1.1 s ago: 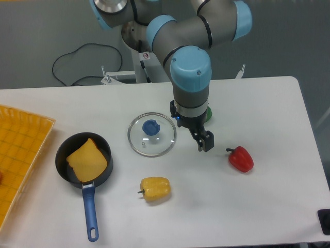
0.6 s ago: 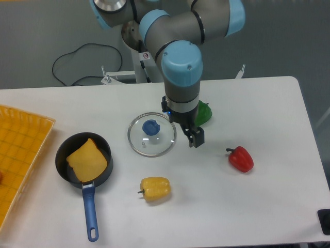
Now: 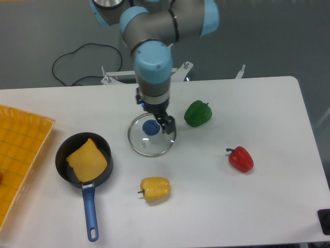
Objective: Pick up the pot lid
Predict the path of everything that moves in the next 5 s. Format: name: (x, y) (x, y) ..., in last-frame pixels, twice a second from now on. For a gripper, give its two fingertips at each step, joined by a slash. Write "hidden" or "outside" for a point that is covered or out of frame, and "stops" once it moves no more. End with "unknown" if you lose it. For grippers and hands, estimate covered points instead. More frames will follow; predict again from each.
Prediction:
gripper: (166, 129)/(149, 108) (141, 136)/(124, 116) (138, 142)/(122, 122) (150, 145)/(134, 126) (162, 142)/(147, 123) (164, 138)/(149, 119) (162, 138)/(148, 119) (160, 137)/(146, 118) (158, 138)/(144, 119) (157, 137)/(146, 122) (156, 136)/(148, 125)

